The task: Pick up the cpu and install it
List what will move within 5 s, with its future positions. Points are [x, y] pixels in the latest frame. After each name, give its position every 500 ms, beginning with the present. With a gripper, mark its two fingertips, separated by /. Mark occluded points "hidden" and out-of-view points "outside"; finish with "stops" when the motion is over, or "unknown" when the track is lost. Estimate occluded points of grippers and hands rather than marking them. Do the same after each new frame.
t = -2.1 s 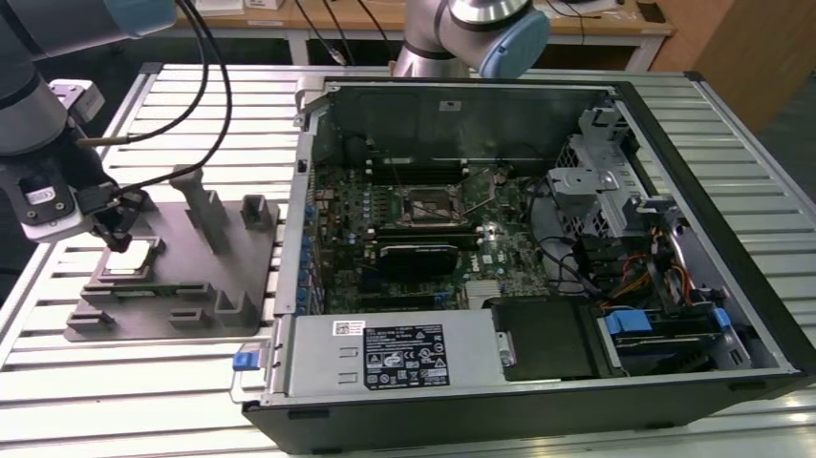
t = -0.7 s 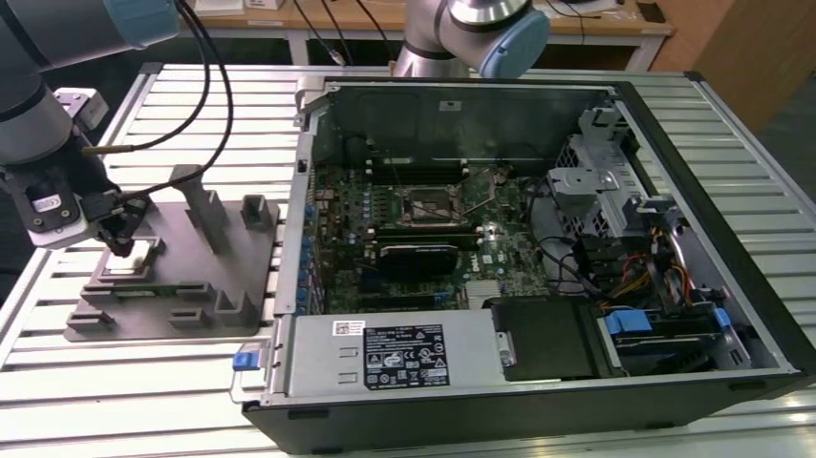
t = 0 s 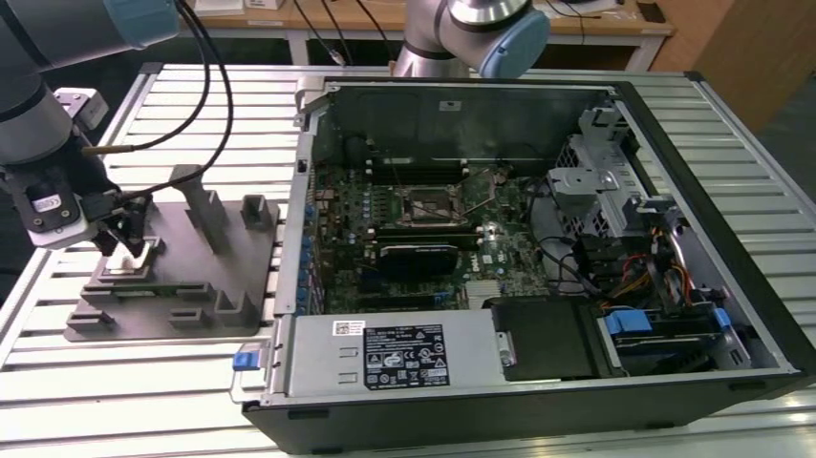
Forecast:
gripper: [143, 255]/[119, 254] [150, 254]/[111, 253] [152, 254]/[108, 252] [154, 256]/[110, 255] [155, 257]/[111, 256] stops

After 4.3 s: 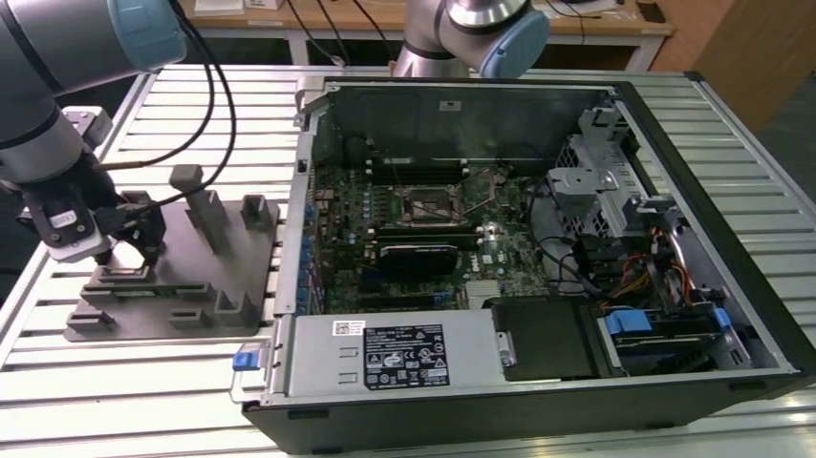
gripper: [157, 262]/[114, 262] [158, 262]/[115, 262] [158, 262]/[114, 262] [157, 261]/[114, 261] [157, 261]/[114, 261] [154, 262]/[118, 262] [154, 262]/[119, 262] [153, 260]/[117, 260] [150, 257]/[114, 257] [148, 253]/[111, 253] [145, 249]/[108, 249]

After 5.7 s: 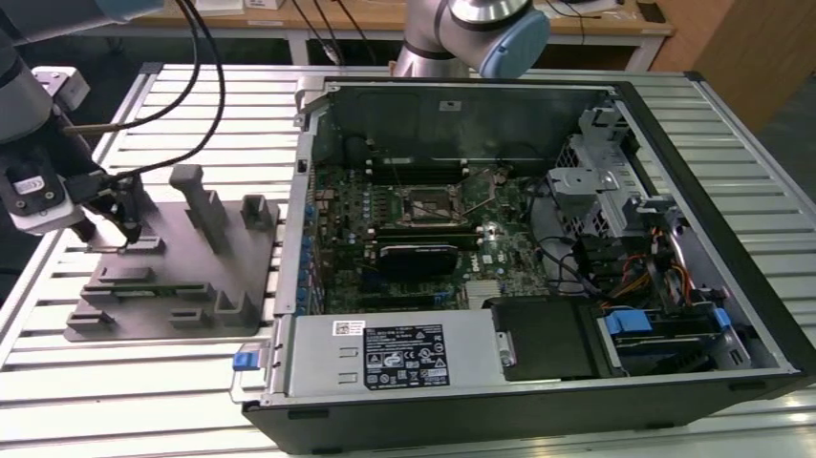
silver square CPU: [108, 237] [103, 230] [98, 224] [93, 217] [87, 210] [81, 203] [74, 195] [66, 187] [59, 179] [50, 170] [41, 160]
gripper: [139, 241]/[101, 241] [134, 235]/[96, 235] [130, 229]/[90, 229] [126, 224]/[86, 223] [122, 218]/[81, 218] [117, 212]/[75, 212] [112, 205]/[69, 205] [107, 198]/[63, 197] [99, 187]/[55, 187] [93, 179]/[48, 179] [88, 170]/[41, 170]

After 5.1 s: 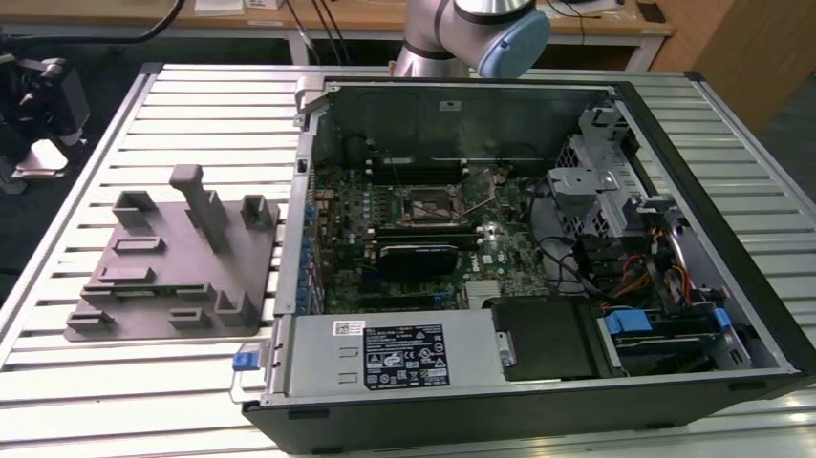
silver square CPU: [39, 158] [35, 151] [30, 145] [26, 139] [21, 132] [25, 131] [35, 131] [45, 131] [59, 131] [74, 130] [88, 130]
gripper: [86, 169]/[40, 168] [79, 158]/[32, 158] [74, 149]/[25, 149] [69, 142]/[20, 143] [69, 142]/[19, 142] [74, 142]/[24, 142] [83, 142]/[33, 142] [94, 142]/[45, 142] [106, 142]/[57, 142] [118, 142]/[69, 142] [130, 142]/[82, 142]

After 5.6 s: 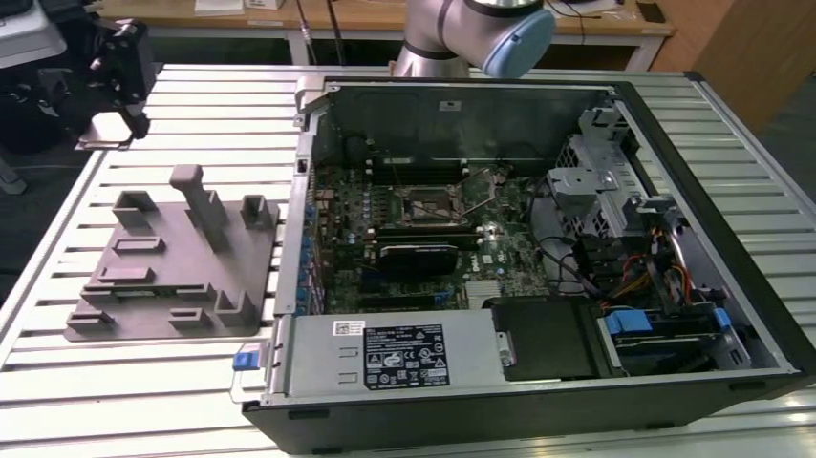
silver square CPU: [106, 130] [118, 130] [132, 130] [146, 130] [161, 130] [176, 130] [188, 130] [198, 130] [212, 130] [224, 130] [235, 130]
gripper: [146, 142]/[98, 142] [160, 142]/[112, 142] [173, 142]/[125, 142] [186, 142]/[138, 142] [200, 142]/[152, 142] [212, 142]/[164, 142] [223, 142]/[176, 142] [235, 142]/[188, 142] [246, 142]/[199, 142] [257, 142]/[210, 142] [269, 142]/[222, 142]

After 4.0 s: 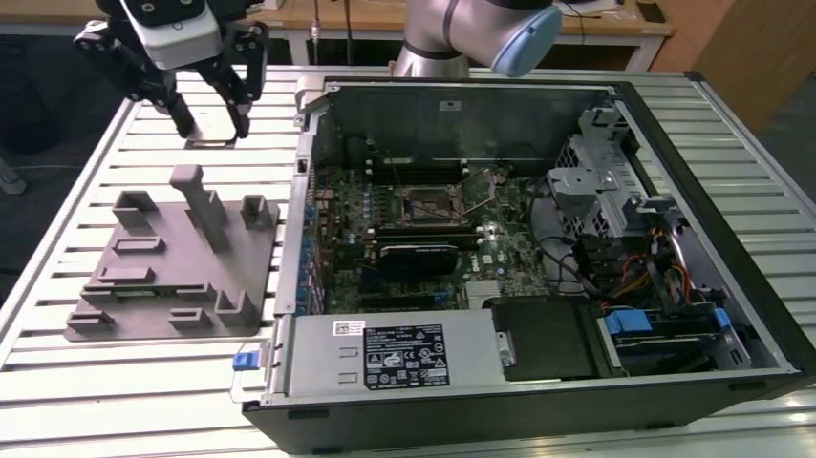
silver square CPU: [212, 130] [224, 130] [235, 130] [247, 130] [258, 130] [272, 129] [293, 128] [310, 127] [326, 127] [349, 127] [363, 127]
gripper: [246, 142]/[199, 142] [257, 142]/[210, 142] [269, 142]/[222, 142] [281, 141]/[234, 142] [293, 141]/[246, 141] [306, 141]/[260, 141] [322, 141]/[276, 141] [338, 141]/[293, 141] [356, 141]/[311, 141] [376, 141]/[331, 141] [397, 141]/[353, 141]

